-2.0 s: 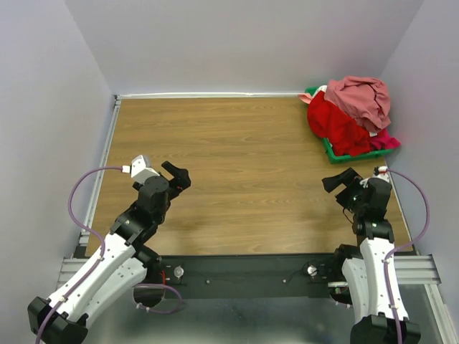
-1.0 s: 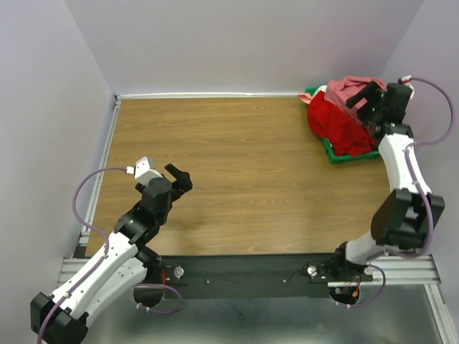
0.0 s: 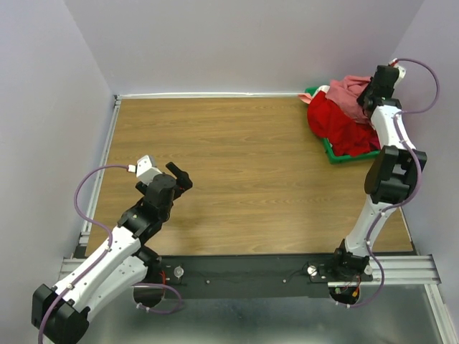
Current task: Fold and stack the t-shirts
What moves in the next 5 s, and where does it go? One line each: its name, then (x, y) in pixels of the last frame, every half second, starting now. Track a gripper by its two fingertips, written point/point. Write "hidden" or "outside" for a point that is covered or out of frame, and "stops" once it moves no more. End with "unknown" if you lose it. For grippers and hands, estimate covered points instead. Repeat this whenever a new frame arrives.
salmon pink t-shirt: (358, 100) (368, 72) (285, 61) (249, 165) (263, 182) (263, 182) (263, 182) (264, 181) (271, 177) stops
robot's left gripper: (166, 185)/(186, 173) (165, 185)/(185, 173) (168, 184)/(187, 172) (168, 183)/(184, 171) (176, 191)/(194, 180) (174, 193)/(189, 182) (174, 199)/(190, 187) (175, 198)/(191, 186) (187, 198)/(205, 189) (211, 203)/(229, 198) (228, 202)/(241, 200)
robot's right gripper: (363, 99)/(365, 100) (387, 50)/(389, 51) (316, 30)/(318, 30) (271, 143)/(277, 144) (282, 167)/(302, 171) (218, 211)/(240, 203) (213, 211)/(233, 206) (241, 206)/(241, 206) (310, 171)/(310, 171) (321, 175)/(321, 175) (323, 176)/(323, 176)

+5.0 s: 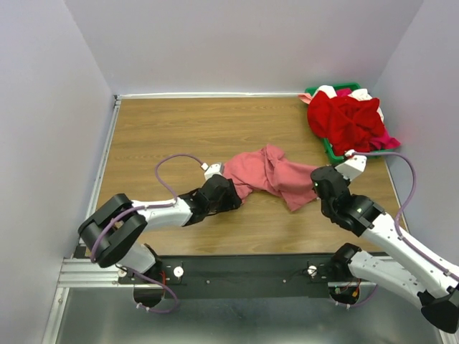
salmon pink t-shirt: (272, 176) (275, 172) (251, 160) (251, 162) (235, 181) (258, 203) (258, 203) (258, 203) (258, 203) (258, 200) (258, 188)
robot's left gripper: (228, 202)/(241, 200) (227, 170)/(227, 170) (150, 127)/(150, 127) (50, 135)/(50, 135) (95, 124)/(95, 124) (157, 166)/(157, 166) (163, 165)/(163, 165) (162, 166)/(162, 166) (162, 166)/(162, 166) (161, 167)/(161, 167) (168, 160)/(168, 160)
robot's right gripper: (323, 176)/(323, 176) (327, 157)/(327, 157) (363, 111)/(363, 111) (437, 95)/(437, 95) (406, 86)/(406, 86) (292, 124)/(315, 126) (223, 211)/(244, 198) (199, 280)/(212, 261) (210, 272)/(219, 263) (226, 254)/(226, 254) (272, 170)/(272, 170)

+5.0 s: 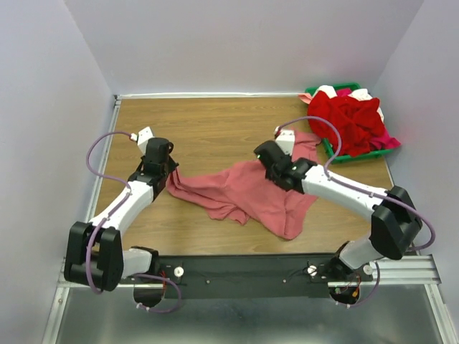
salmon pink t-shirt: (258, 188) (242, 168) (227, 147) (233, 190) (239, 204) (233, 201) (233, 201) (233, 201) (234, 196) (236, 178) (239, 168)
robot's left gripper: (168, 160)/(168, 160) (157, 121)/(157, 121) (78, 106)/(78, 106) (38, 153)/(38, 153) (136, 99)/(136, 99) (142, 131)/(161, 120) (144, 158)/(164, 146) (151, 163)/(170, 153) (159, 153)/(178, 145) (163, 133)/(182, 127) (165, 124)/(183, 118)
robot's right gripper: (273, 170)/(273, 170) (306, 110)/(306, 110) (376, 75)/(376, 75) (453, 75)/(453, 75) (295, 55)/(295, 55) (265, 116)/(286, 113) (272, 130)/(294, 132) (267, 156)/(288, 158) (269, 150)/(289, 153) (272, 133)/(291, 138) (270, 124)/(289, 129)

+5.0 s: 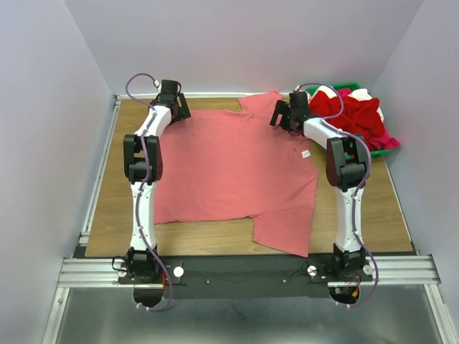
salmon pink t-shirt: (239, 168) (239, 168) (239, 168) (238, 168) (234, 168) (228, 168) stops
robot's left gripper: (165, 123)/(183, 117) (158, 131)/(178, 123) (193, 208)/(213, 199) (196, 217)/(216, 205) (178, 210)/(193, 197) (170, 210)/(188, 196) (167, 206)/(186, 191) (159, 206)/(176, 190) (133, 212)/(145, 191) (136, 214)/(145, 202) (138, 208)/(143, 203)
robot's right gripper: (270, 124)/(288, 129) (284, 137)/(304, 144) (294, 168)/(313, 177) (294, 170)/(313, 178) (295, 169)/(314, 177) (289, 172)/(308, 179) (276, 188)/(295, 194) (283, 178)/(303, 185) (285, 179)/(305, 187) (286, 179)/(306, 186) (289, 177)/(310, 185)

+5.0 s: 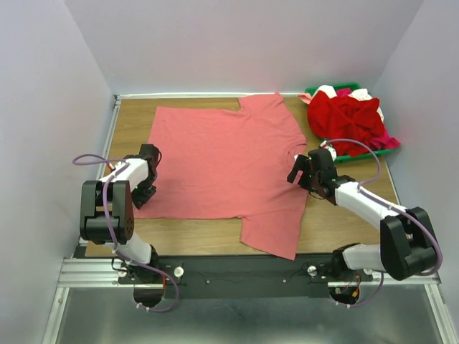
salmon pink t-shirt: (230, 168) (230, 168) (230, 168) (231, 168) (231, 168) (231, 167) (230, 164) (229, 158) (228, 149) stops
robot's left gripper: (138, 208)/(143, 203) (142, 203)/(142, 203) (147, 202)/(147, 202) (147, 192)/(147, 192) (146, 192)/(146, 192) (148, 191)/(148, 191) (148, 190)/(148, 190) (150, 176)/(150, 176) (154, 155)/(154, 155) (152, 164)/(164, 153) (146, 173)/(157, 163)
robot's right gripper: (289, 177)/(310, 185) (291, 176)/(312, 184) (292, 176)/(313, 184) (268, 196)/(290, 198) (263, 244)/(286, 238) (268, 245)/(276, 243) (271, 229)/(271, 229) (274, 191)/(274, 191) (273, 161)/(273, 161) (272, 164)/(272, 164) (273, 168)/(273, 168)

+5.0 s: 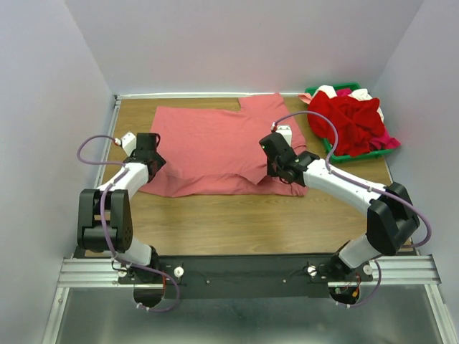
robot's left gripper: (146, 173)/(157, 163) (152, 173)/(157, 169) (154, 169)/(155, 169) (155, 169)/(155, 169) (149, 165)/(149, 165) (134, 173)/(134, 173) (133, 192)/(133, 192) (135, 176)/(135, 176) (139, 162)/(139, 162) (144, 154)/(144, 154) (135, 158)/(148, 140)
robot's right gripper: (273, 168)/(273, 168) (273, 168)/(273, 168) (274, 169)/(274, 169) (274, 169)/(274, 169) (275, 168)/(275, 168) (281, 176)/(281, 176) (286, 192)/(286, 192) (283, 177)/(283, 177) (278, 160)/(278, 160) (281, 152)/(281, 152) (270, 141)/(293, 142)

